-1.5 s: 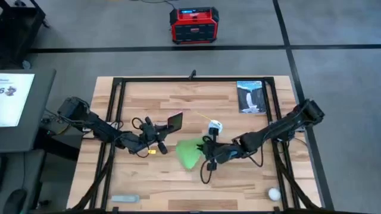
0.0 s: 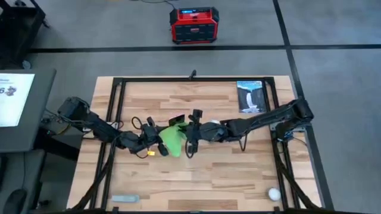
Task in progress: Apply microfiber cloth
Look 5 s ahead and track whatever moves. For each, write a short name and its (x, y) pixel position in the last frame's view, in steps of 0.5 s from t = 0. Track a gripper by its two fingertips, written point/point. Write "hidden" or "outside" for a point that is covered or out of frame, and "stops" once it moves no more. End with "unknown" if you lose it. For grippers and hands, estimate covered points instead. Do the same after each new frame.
green microfiber cloth: (173, 139) (175, 139) (176, 140) (175, 136) (175, 134) (176, 131) (179, 135) (192, 141) (209, 148) (225, 154) (225, 161)
pink smartphone: (177, 124) (177, 124) (177, 124) (177, 123) (177, 123) (177, 123) (177, 125) (175, 125) (172, 124) (169, 123) (167, 123)
left gripper: (174, 125)/(176, 128) (175, 126)/(176, 128) (175, 126)/(176, 128) (175, 125)/(176, 127) (174, 125)/(176, 127) (174, 125)/(176, 127) (175, 127)/(176, 129) (172, 126)/(174, 129) (169, 125)/(170, 128) (166, 124)/(167, 127) (165, 125)/(166, 127)
right gripper: (178, 127)/(178, 130) (179, 127)/(179, 130) (180, 128)/(180, 131) (180, 123)/(180, 126) (180, 122)/(180, 124) (181, 118)/(181, 120) (183, 122)/(183, 124) (198, 130)/(198, 132) (216, 138)/(216, 140) (234, 146)/(233, 149) (232, 153)/(231, 156)

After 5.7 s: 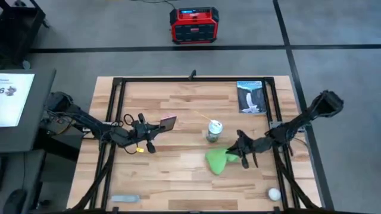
pink smartphone: (168, 124) (168, 124) (168, 125) (169, 127) (170, 130) (171, 134) (170, 133) (171, 134) (174, 136) stops
left gripper: (165, 125)/(166, 128) (165, 125)/(166, 128) (165, 126)/(166, 128) (166, 128)/(167, 130) (167, 131)/(168, 133) (168, 134)/(169, 137) (168, 134)/(169, 137) (169, 134)/(170, 136) (171, 136)/(172, 138) (173, 136)/(173, 138) (172, 131)/(173, 134)
right gripper: (226, 150)/(225, 153) (222, 152)/(221, 155) (220, 146)/(221, 150) (223, 141)/(224, 146) stops

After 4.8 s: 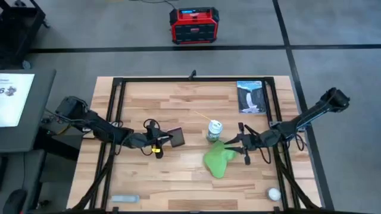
pink smartphone: (176, 137) (176, 131) (178, 136) (180, 140) (182, 150) (183, 159) stops
left gripper: (173, 135)/(173, 137) (171, 126)/(172, 130) (173, 130)/(173, 133) (174, 135)/(174, 137) (177, 137)/(177, 139) (178, 137)/(178, 139) (173, 137)/(173, 139) (162, 134)/(162, 135) (157, 130)/(157, 131) (161, 124)/(161, 125) (156, 124)/(156, 126)
right gripper: (223, 143)/(224, 148) (223, 143)/(224, 148) (223, 143)/(224, 148) (223, 143)/(224, 148) (223, 143)/(224, 148) (224, 143)/(224, 148) (231, 141)/(232, 143) (243, 134)/(243, 136) (248, 130)/(248, 131) (245, 128)/(245, 129) (242, 129)/(242, 130)

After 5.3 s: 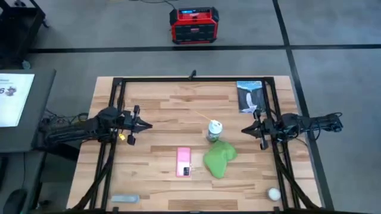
right gripper: (241, 130)/(241, 131) (236, 127)/(236, 128) stops

